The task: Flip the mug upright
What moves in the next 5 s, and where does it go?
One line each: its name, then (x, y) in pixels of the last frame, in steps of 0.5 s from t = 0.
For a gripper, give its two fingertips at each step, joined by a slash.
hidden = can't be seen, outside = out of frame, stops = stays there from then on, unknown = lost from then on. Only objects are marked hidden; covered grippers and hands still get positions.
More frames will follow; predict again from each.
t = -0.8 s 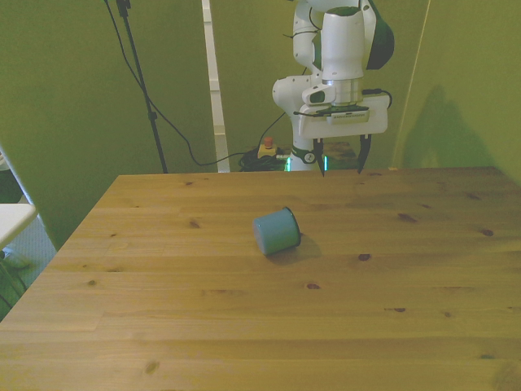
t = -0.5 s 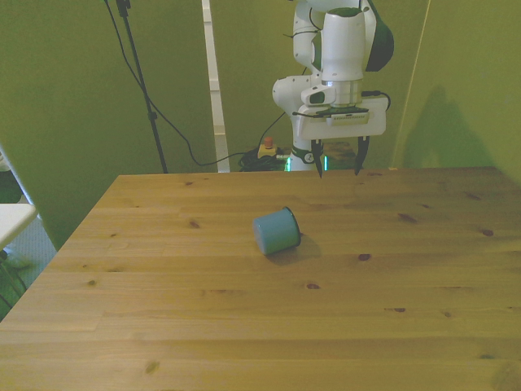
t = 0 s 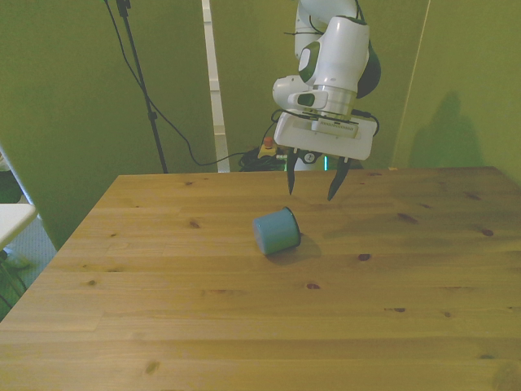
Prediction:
blue enamel mug: (277, 231) (277, 231) (277, 231) (277, 231) (277, 231) (275, 232) (270, 233) (266, 226) (278, 202) (316, 228) (370, 227)
gripper: (292, 191)/(327, 197) (283, 196)/(314, 210) (274, 194)/(300, 216) (264, 195)/(286, 223) (252, 200)/(274, 229) (252, 204)/(270, 228) (258, 212)/(266, 223) (260, 215)/(261, 216) (259, 178)/(259, 178) (289, 221)/(289, 221) (347, 228)/(347, 228)

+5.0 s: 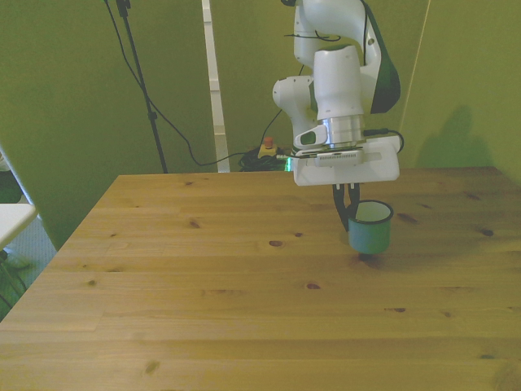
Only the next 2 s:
blue enamel mug: (370, 227) (339, 234) (339, 236) stops
gripper: (347, 228)/(347, 228) (318, 234)/(318, 234) (317, 235)/(317, 235) (315, 232)/(323, 232) (324, 191)/(353, 188)

